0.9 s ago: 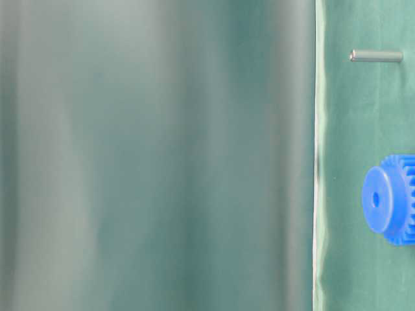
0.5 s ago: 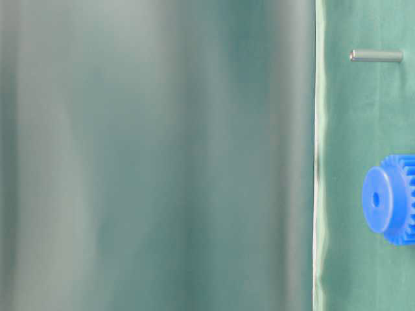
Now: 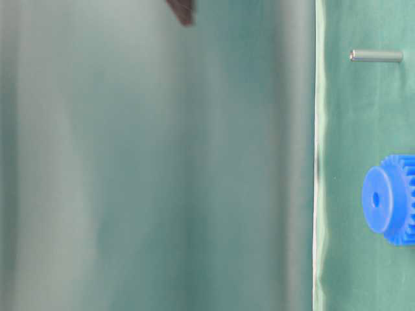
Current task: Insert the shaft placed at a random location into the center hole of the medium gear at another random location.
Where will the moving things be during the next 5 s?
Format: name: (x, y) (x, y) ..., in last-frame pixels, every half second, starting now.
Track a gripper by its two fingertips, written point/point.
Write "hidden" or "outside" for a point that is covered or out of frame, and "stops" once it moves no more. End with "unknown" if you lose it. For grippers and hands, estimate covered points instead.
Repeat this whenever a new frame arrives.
silver metal shaft: (376, 56) (376, 56) (376, 56) (376, 56) (357, 56) (335, 55) (325, 75) (325, 143) (327, 191) (329, 201) (333, 201)
black robot gripper: (188, 25)/(191, 12) (320, 56)/(303, 56) (347, 63)/(328, 60) (358, 67)/(346, 64) (336, 65)/(330, 63) (312, 64)/(309, 62) (302, 85)/(299, 82) (301, 154)/(299, 151) (300, 202)/(298, 199) (302, 212)/(300, 209) (306, 213)/(303, 210)

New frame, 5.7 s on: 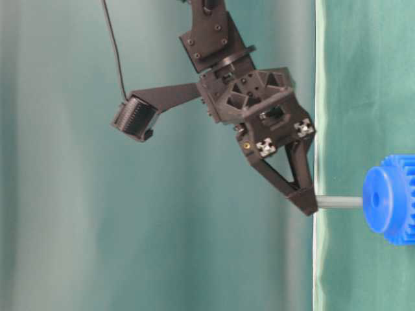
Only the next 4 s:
silver metal shaft: (338, 202) (339, 202) (362, 199) (371, 198) hidden hidden (388, 198) stops
black robot gripper: (310, 214)/(307, 211) (311, 214)/(308, 211) (336, 212)/(333, 209) (355, 211)/(352, 208) (370, 212)/(366, 208) (363, 216)/(353, 206) (326, 216)/(311, 198) (286, 190)/(276, 174) (289, 165)/(278, 150)

